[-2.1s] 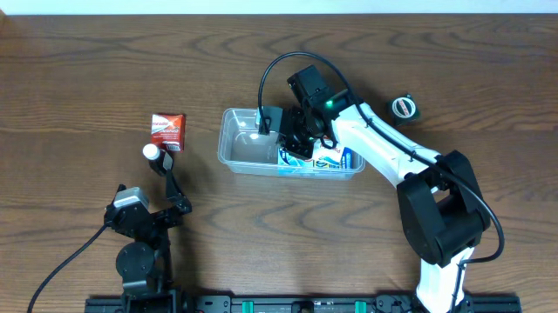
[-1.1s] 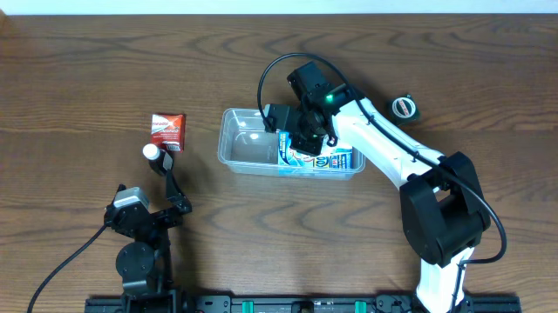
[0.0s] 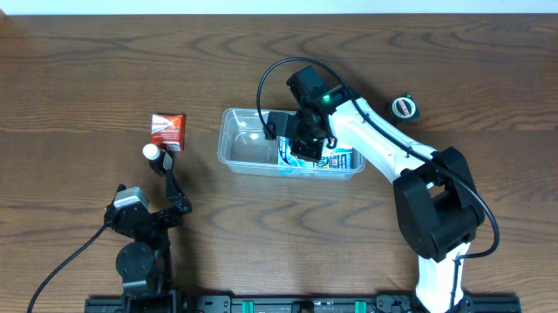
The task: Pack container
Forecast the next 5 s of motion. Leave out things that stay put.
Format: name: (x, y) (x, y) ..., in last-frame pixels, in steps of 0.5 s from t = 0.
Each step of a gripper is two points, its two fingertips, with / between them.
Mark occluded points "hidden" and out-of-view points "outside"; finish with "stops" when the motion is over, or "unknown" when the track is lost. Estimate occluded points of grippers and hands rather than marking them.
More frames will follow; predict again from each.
robot's left gripper: (124, 185)/(168, 172) (124, 185)/(168, 172) (124, 185)/(168, 172) (124, 185)/(168, 172) (124, 185)/(168, 172) (124, 185)/(168, 172) (119, 184)/(165, 170) (113, 141)/(161, 132) (126, 154)/(167, 150) (131, 154)/(160, 150) (139, 149)/(160, 146)
robot's right gripper: (294, 150)/(294, 150) (293, 134)/(293, 134) (281, 112)/(284, 107) (340, 75)/(371, 63) (365, 77)/(400, 69) stops

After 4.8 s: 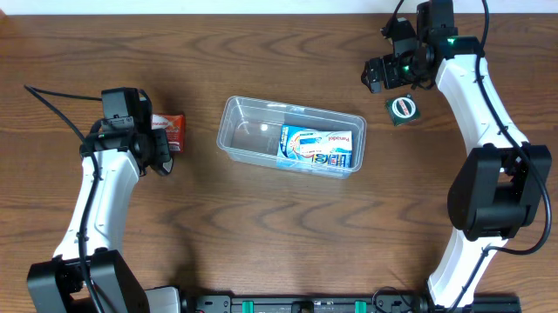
dark bottle with white cap: (158, 159) (158, 159) (156, 157) (163, 139) (191, 110) (225, 115) (231, 133) (231, 141) stops
robot's left gripper: (138, 149)/(159, 146) (144, 149)/(156, 147) (145, 148)/(156, 147) (134, 123)/(146, 121) (181, 93)/(193, 95) (215, 98)/(226, 100) (219, 124)/(229, 125) (218, 130)/(228, 130) (220, 127)/(230, 127) (224, 125)/(234, 126) (224, 126)/(234, 127)

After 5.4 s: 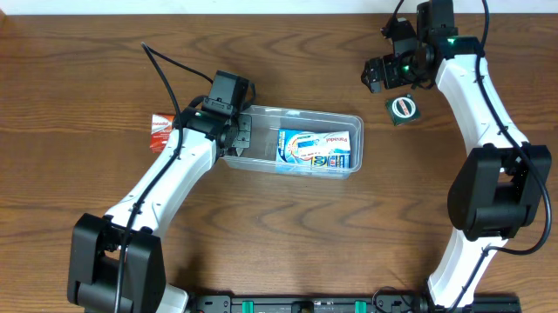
red Panadol box: (167, 132) (167, 132) (167, 132) (167, 132) (167, 132) (167, 132) (167, 132) (167, 132) (167, 132) (169, 130) (174, 101)
robot's left gripper: (225, 128)/(235, 129) (227, 127)/(232, 128) (226, 127)/(232, 128) (219, 128)/(235, 128) (216, 126)/(237, 126) (141, 121)/(175, 115) (143, 125)/(181, 124) (149, 129)/(186, 128) (153, 135)/(185, 134) (154, 132)/(181, 131) (147, 105)/(178, 102)

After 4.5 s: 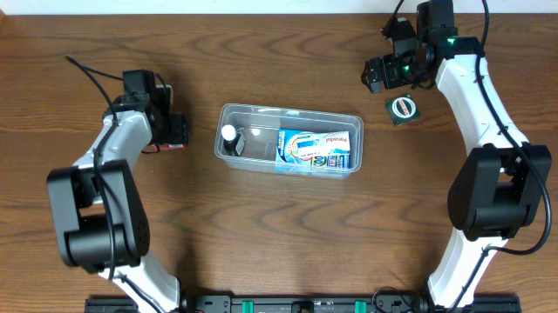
red Panadol box: (169, 130) (174, 101) (219, 105) (250, 119) (258, 130) (260, 138) (260, 143) stops
robot's left gripper: (154, 132)/(181, 131) (147, 105)/(178, 102) (202, 110)/(231, 113) (234, 123)/(261, 128) (241, 130)/(268, 136) (238, 132)/(273, 140) (239, 131)/(273, 139) (153, 96)/(197, 91) (102, 107)/(148, 92) stops
robot's right gripper: (364, 77)/(400, 69) (364, 77)/(400, 69) (364, 77)/(400, 69) (364, 77)/(400, 69) (364, 77)/(400, 69) (364, 77)/(400, 69) (364, 77)/(400, 69) (364, 77)/(400, 69) (364, 77)/(400, 69) (372, 82)/(410, 73) (382, 102)/(420, 91)

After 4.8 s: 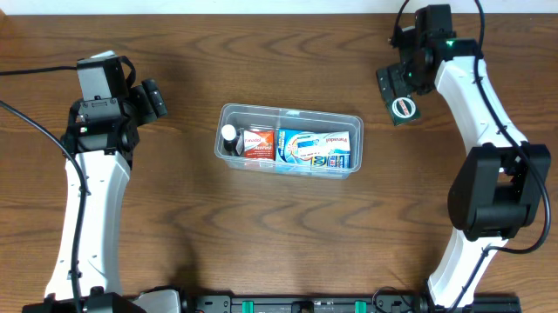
robot's right gripper: (383, 87)/(421, 77) (391, 111)/(428, 101) (390, 117)/(424, 104) (385, 115)/(414, 101) (390, 110)/(411, 101) (393, 111)/(413, 103) (379, 74)/(402, 66) (298, 87)/(318, 70) (257, 129)/(270, 107) (262, 152)/(270, 129) (261, 152)/(267, 130)

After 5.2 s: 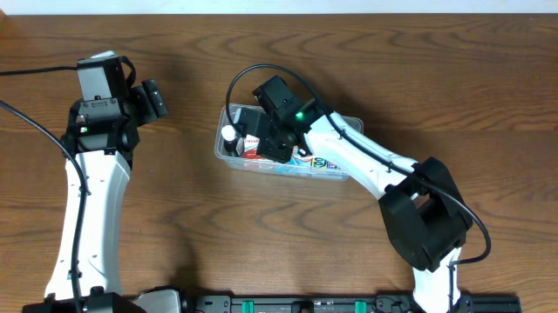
robot's right gripper: (264, 153)/(270, 131) (272, 149)/(279, 127) (270, 153)/(276, 128) (268, 154)/(275, 122) (296, 92)/(323, 67) (331, 82)/(335, 79) (287, 117)/(287, 117) (276, 138)/(276, 138) stops

